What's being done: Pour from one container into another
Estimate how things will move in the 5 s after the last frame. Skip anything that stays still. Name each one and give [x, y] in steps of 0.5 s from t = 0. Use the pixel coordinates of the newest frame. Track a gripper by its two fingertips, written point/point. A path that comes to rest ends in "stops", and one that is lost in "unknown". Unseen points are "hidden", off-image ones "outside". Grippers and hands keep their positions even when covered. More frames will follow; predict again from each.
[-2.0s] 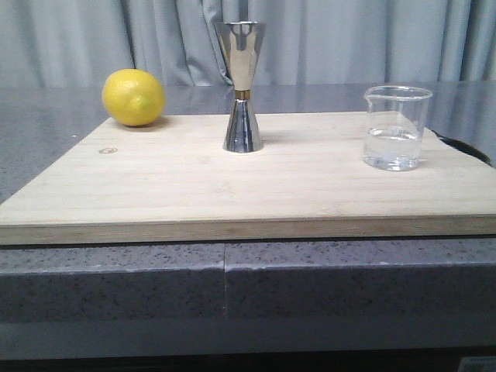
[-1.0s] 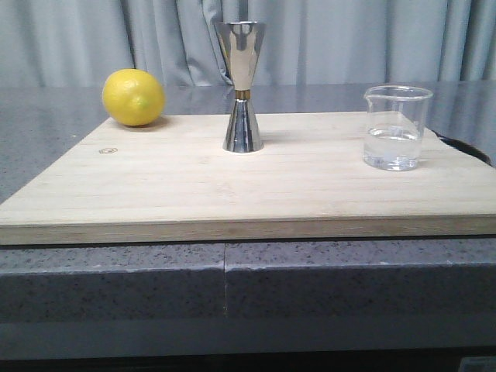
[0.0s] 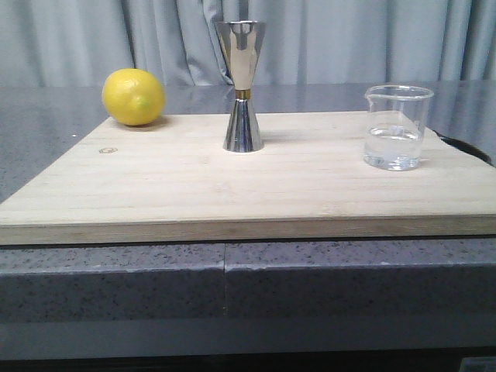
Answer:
robot's left gripper: outside outside outside outside outside outside outside [126, 39]/[134, 33] [167, 63]/[179, 64] [238, 86]/[252, 92] [268, 79]/[283, 85]

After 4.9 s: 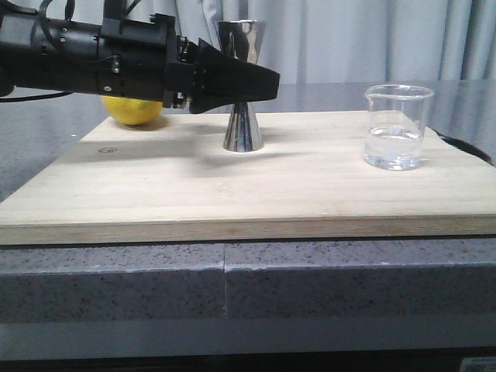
steel double-cone jigger: [242, 86] [242, 86] [243, 84] [246, 74] [244, 43] stops
robot's left gripper: [268, 78]/[283, 85] [272, 80]/[280, 84] [274, 66]/[282, 68] [276, 55]/[284, 56] [277, 18]/[285, 18] stops
robot's right gripper: outside outside outside outside outside outside outside outside outside [466, 115]/outside [418, 129]/[465, 125]

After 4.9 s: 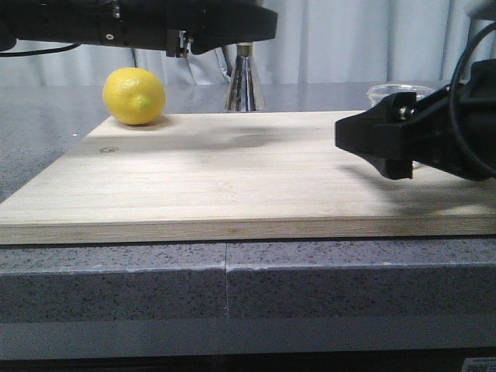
small clear glass beaker: [396, 128] [394, 127] [419, 108] [388, 8] hidden hidden hidden hidden hidden hidden hidden
robot's right gripper: [421, 127]/[472, 122] [424, 134]/[456, 131] [452, 113]/[485, 112] [423, 14]/[456, 7] outside outside outside outside outside stops

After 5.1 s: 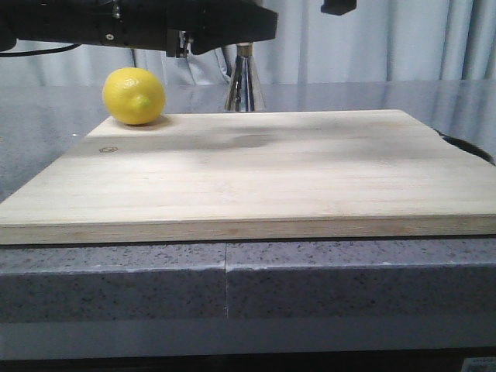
small clear glass beaker: hidden hidden hidden hidden hidden [384, 6] [384, 36] [377, 88] [376, 103] stops
robot's right gripper: outside outside outside outside outside outside [431, 47]/[449, 40] [411, 98]/[428, 91] [403, 118]/[428, 110] [440, 95]/[474, 92] [475, 9]/outside

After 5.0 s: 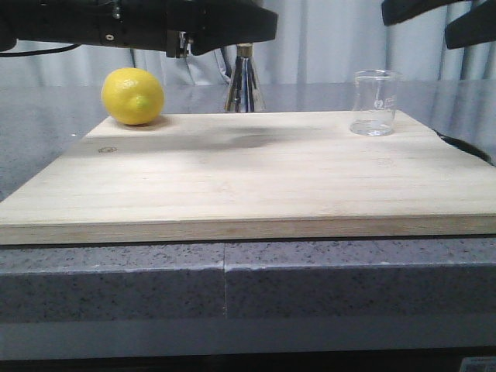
steel double-cone jigger: [244, 47] [244, 47] [244, 47] [244, 47] [244, 47] [243, 48] [243, 48] [244, 48] [245, 53] [246, 75] [246, 84]
robot's left gripper: [277, 20]/[285, 20] [277, 20]/[285, 20] [277, 20]/[285, 20] [277, 20]/[285, 20] [277, 20]/[285, 20] [277, 20]/[285, 20] [277, 20]/[285, 20] [277, 20]/[285, 20] [277, 25]/[285, 26] [278, 69]/[285, 72] [277, 76]/[285, 79]
robot's right gripper: [475, 9]/outside outside outside outside outside outside outside stops

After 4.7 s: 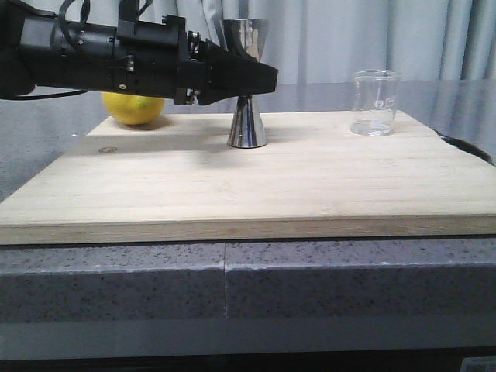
robot's left gripper: [278, 76]/[285, 79] [276, 75]/[288, 80] [260, 94]/[272, 105] [157, 42]/[169, 55] outside outside stops

